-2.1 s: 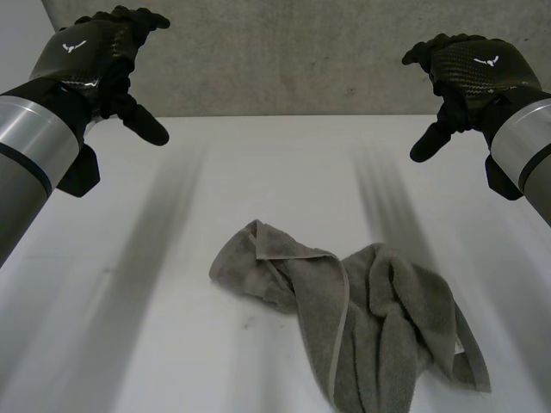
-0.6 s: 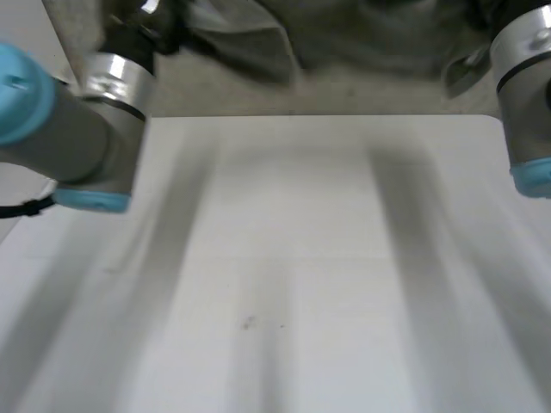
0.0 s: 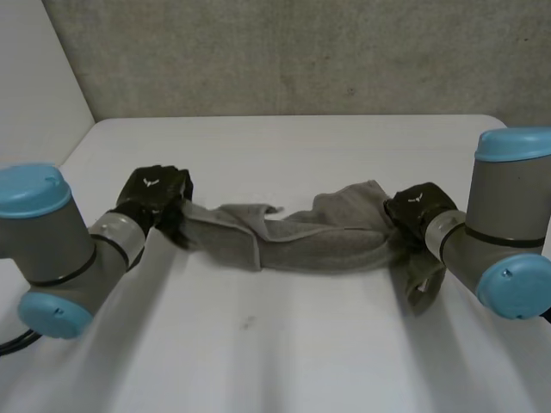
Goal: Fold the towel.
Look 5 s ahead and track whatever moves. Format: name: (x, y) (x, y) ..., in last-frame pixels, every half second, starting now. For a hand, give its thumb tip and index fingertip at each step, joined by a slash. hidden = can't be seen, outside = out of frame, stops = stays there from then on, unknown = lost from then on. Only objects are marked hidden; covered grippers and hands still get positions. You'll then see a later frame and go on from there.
gray towel: (314, 236) (291, 200) (280, 219) (262, 192) (254, 192) (254, 198) (258, 218) (261, 237) (258, 238) (255, 239) (256, 229)
left robot hand: (182, 222)/(189, 200) (153, 222)/(159, 201) (164, 182)/(173, 166) (175, 126)/(187, 102) (176, 121)/(188, 96) (179, 122)/(191, 99) (158, 149)/(168, 128) (136, 176)/(145, 157) (137, 182)/(145, 164) (137, 188)/(145, 172) (135, 185)/(142, 168)
right robot hand: (397, 230)/(387, 207) (387, 131)/(378, 105) (388, 222)/(363, 151) (310, 256)/(299, 202) (302, 229)/(299, 190) (294, 257)/(284, 193) (333, 242)/(310, 178) (373, 227)/(337, 162) (367, 252)/(341, 198) (361, 277)/(346, 233) (387, 230)/(378, 198)

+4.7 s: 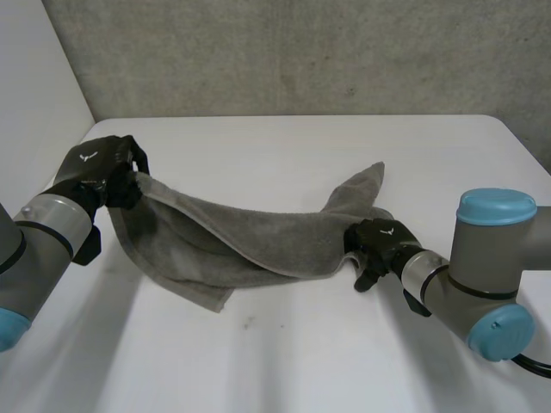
gray towel: (254, 239) (257, 223) (275, 228) (276, 152) (275, 153) (282, 210) (285, 213) (285, 213) (275, 211) (276, 214) (287, 224)
left robot hand: (138, 191)/(146, 175) (133, 181)/(140, 163) (135, 190)/(144, 171) (119, 94)/(127, 73) (118, 111)/(124, 92) (122, 198)/(128, 180) (102, 197)/(108, 179) (112, 200)/(118, 182) (114, 201)/(120, 184) (104, 215)/(113, 199) (120, 217)/(129, 200)
right robot hand: (359, 287)/(348, 248) (406, 191)/(398, 165) (438, 208)/(419, 184) (459, 105)/(443, 87) (431, 143)/(405, 120) (405, 276)/(367, 240) (433, 284)/(408, 239) (424, 278)/(405, 243) (404, 241)/(393, 223) (453, 222)/(441, 203) (453, 216)/(444, 197)

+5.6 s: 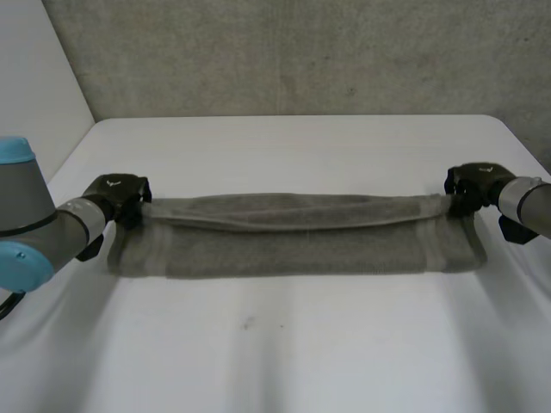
gray towel: (298, 236) (297, 232) (296, 230) (295, 229) (300, 230) (349, 238) (326, 242) (308, 243) (312, 244) (295, 242) (287, 247)
left robot hand: (138, 219)/(148, 201) (133, 215)/(146, 175) (126, 215)/(142, 151) (128, 236)/(147, 161) (131, 245)/(150, 169) (130, 228)/(147, 146) (138, 209)/(150, 121) (200, 226)/(215, 146) (237, 265)/(259, 190) (183, 230)/(198, 144) (216, 209)/(229, 121)
right robot hand: (454, 210)/(448, 191) (458, 207)/(446, 171) (461, 214)/(442, 156) (461, 247)/(445, 210) (470, 250)/(457, 230) (528, 191)/(517, 170) (316, 239)/(298, 218) (330, 257)/(304, 201) (388, 258)/(371, 221) (289, 266)/(269, 240) (307, 247)/(279, 183)

